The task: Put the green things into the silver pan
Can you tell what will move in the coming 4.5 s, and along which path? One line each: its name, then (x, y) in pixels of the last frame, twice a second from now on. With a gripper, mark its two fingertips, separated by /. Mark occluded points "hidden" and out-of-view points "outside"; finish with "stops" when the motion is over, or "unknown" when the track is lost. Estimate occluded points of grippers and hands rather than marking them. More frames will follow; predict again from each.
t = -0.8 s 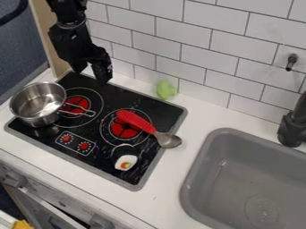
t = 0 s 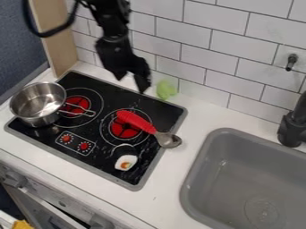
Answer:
green toy vegetable: (166, 90) (166, 90) (166, 90) (168, 90) (169, 95) (142, 81) (85, 71) (42, 80) (36, 92) (36, 100)
black robot gripper: (119, 80)/(142, 93) (147, 88)/(169, 101) (153, 95)/(175, 107) (158, 96)/(173, 105) (157, 100)/(171, 109) (130, 85)/(146, 93) (74, 75)/(90, 84) (31, 85)/(47, 91) (25, 97)/(42, 103) (25, 104)/(43, 111)

